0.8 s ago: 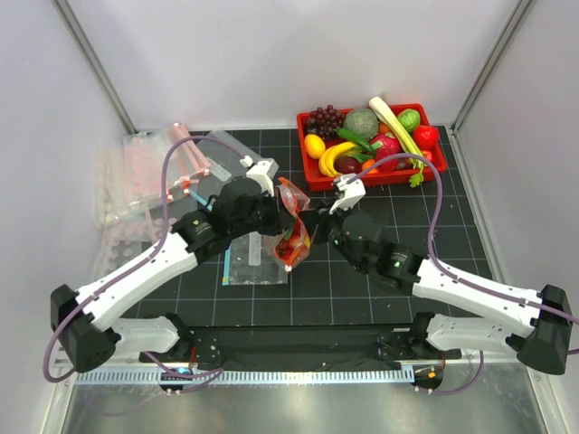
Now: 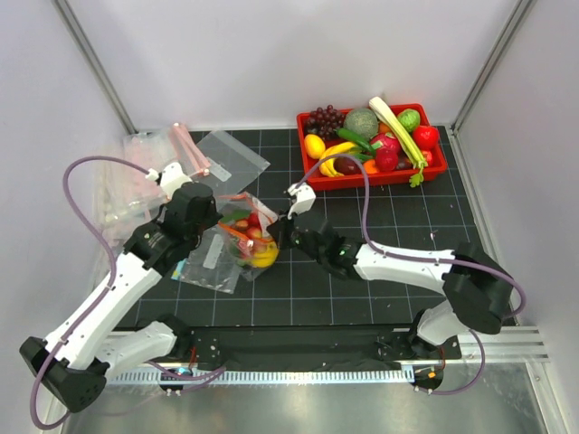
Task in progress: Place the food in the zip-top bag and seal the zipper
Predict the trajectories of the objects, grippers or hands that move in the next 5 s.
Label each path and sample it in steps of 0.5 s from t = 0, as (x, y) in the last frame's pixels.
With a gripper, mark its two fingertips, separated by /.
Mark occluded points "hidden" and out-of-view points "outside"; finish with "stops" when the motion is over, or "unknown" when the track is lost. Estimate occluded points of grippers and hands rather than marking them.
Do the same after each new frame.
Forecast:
orange-zipper clear bag of toy food: (248, 235) (250, 233) (273, 232) (282, 232) (289, 231) (289, 231) (291, 230) (293, 229) (294, 230) (293, 234) (294, 240)
empty blue-zipper clear bag: (211, 254) (199, 254) (210, 257) stops
robot's left gripper: (211, 206)/(212, 205) (232, 208)/(233, 208) (247, 211)/(274, 210) (256, 219)/(284, 227) (251, 232)/(270, 246) (269, 243)/(287, 263) (275, 247)/(292, 264) (285, 250)/(286, 250) (274, 238)/(274, 238) (276, 249)/(276, 250) (272, 255)/(272, 256)
robot's right gripper: (269, 228)/(269, 228) (268, 221)/(269, 221) (282, 217)/(282, 217) (307, 213)/(307, 213) (314, 211)/(314, 211) (315, 211)/(315, 211) (315, 211)/(315, 211) (317, 213)/(317, 213) (312, 209)/(332, 209) (285, 245)/(295, 219) (283, 268)/(282, 246)

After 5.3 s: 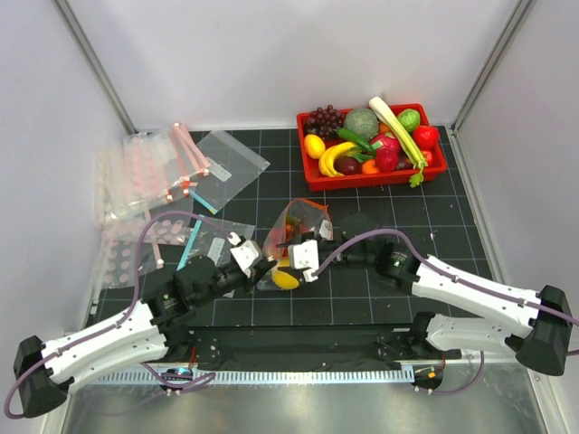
orange-zipper clear bag of toy food: (293, 244) (292, 244) (290, 246) (286, 252) (274, 264) (260, 267) (259, 262) (276, 249) (302, 230) (320, 212) (319, 204)
robot's left gripper: (276, 260)/(277, 261) (275, 260)/(276, 261) (277, 262)/(277, 263) (265, 258)/(265, 259) (250, 250)/(250, 250) (216, 240)/(217, 240) (212, 240)/(212, 240) (224, 241)/(225, 241) (266, 220)/(267, 220) (284, 186)/(285, 186) (255, 180)/(285, 178)
robot's right gripper: (278, 268)/(276, 246) (273, 266)/(270, 254) (272, 261)/(272, 260) (270, 257)/(270, 256) (273, 253)/(273, 252) (281, 243)/(281, 242) (302, 231)/(303, 230) (322, 218)/(323, 217) (350, 197)/(351, 196) (373, 181)/(377, 181) (370, 167)/(405, 178)

